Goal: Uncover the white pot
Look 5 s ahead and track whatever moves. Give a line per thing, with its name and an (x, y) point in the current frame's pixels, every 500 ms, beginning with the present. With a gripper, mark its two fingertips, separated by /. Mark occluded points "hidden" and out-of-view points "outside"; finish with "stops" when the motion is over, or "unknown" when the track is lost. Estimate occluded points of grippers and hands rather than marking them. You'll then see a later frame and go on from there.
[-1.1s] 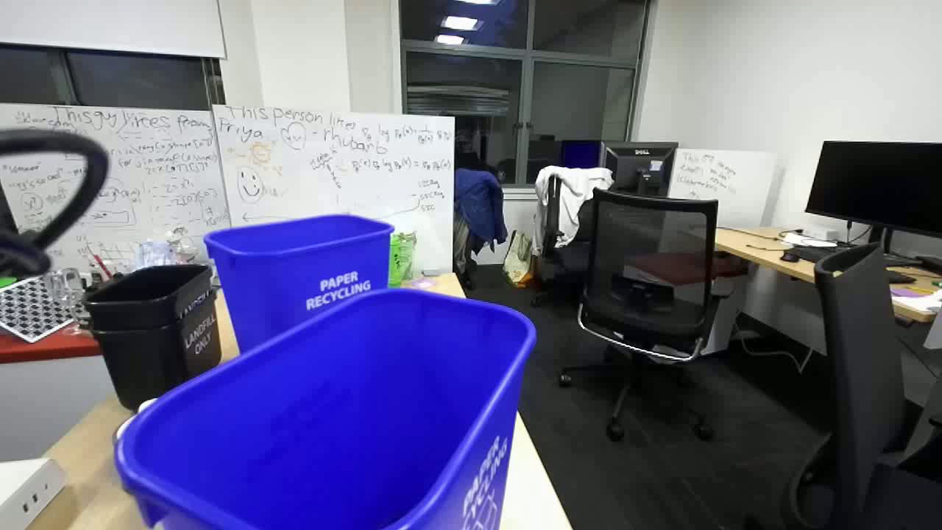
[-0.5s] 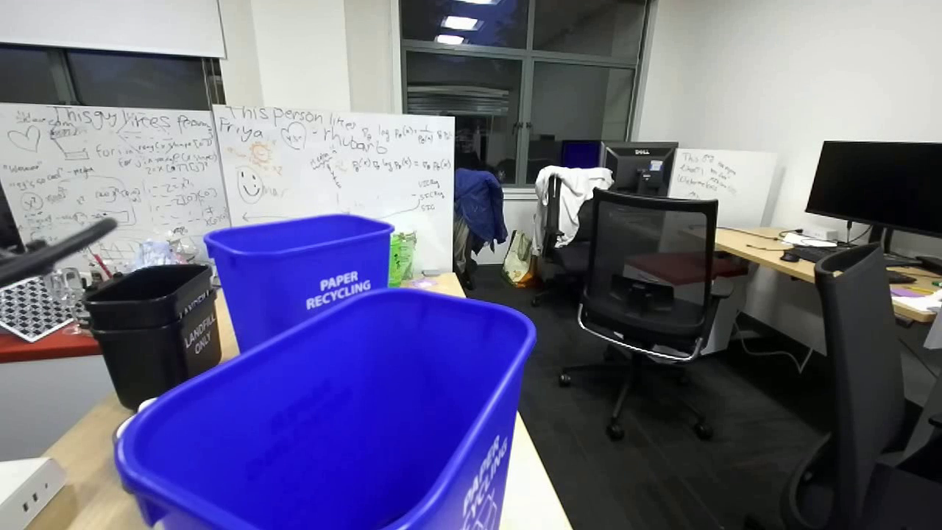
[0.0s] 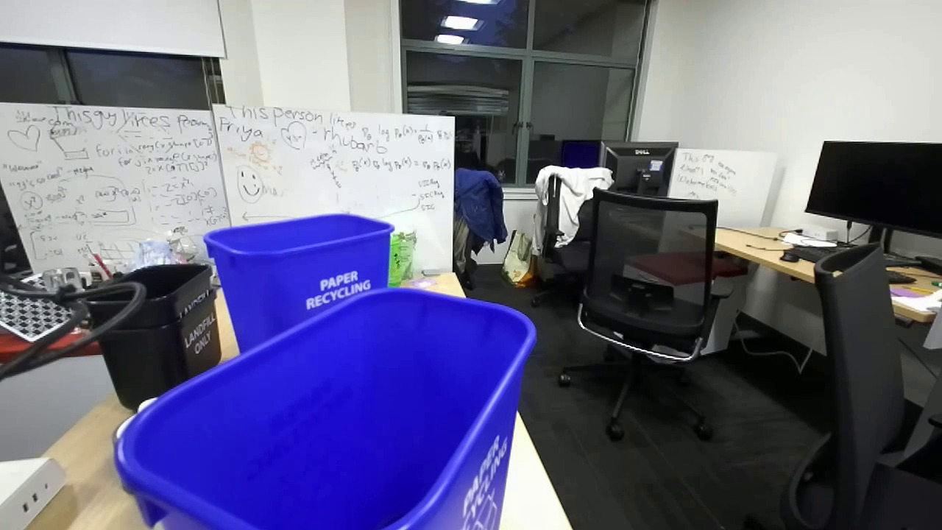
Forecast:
glass lid with wooden knob: (181, 439) (181, 439) (181, 439) (181, 439) (181, 439) (181, 439) (181, 439) (181, 439) (181, 439) (182, 437) (189, 411)
black robot gripper: outside outside outside (1, 527)/(38, 519) (12, 486)/(124, 456) (93, 449)/(183, 423) (119, 452)/(202, 422) (140, 459)/(218, 424) (154, 445)/(213, 420) (167, 429)/(208, 413) (173, 400)/(215, 385)

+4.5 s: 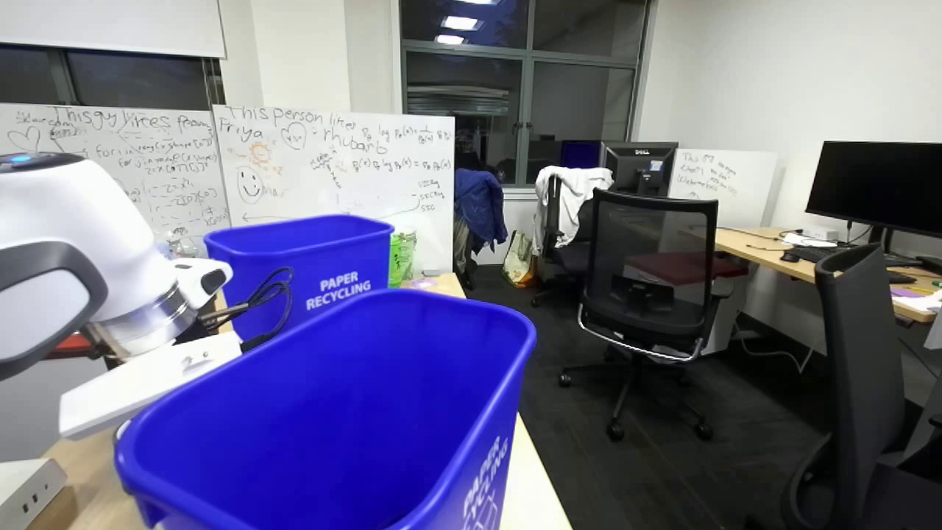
glass lid with wooden knob: (181, 439) (189, 413) (197, 387) (172, 387) (77, 462) (13, 500) (4, 522) (0, 529) hidden hidden hidden
black robot gripper: (166, 431)/(208, 415) (173, 402)/(215, 387) (180, 372)/(222, 359) (155, 365)/(201, 353) (60, 425)/(106, 418) (0, 459)/(12, 459) outside outside outside outside outside

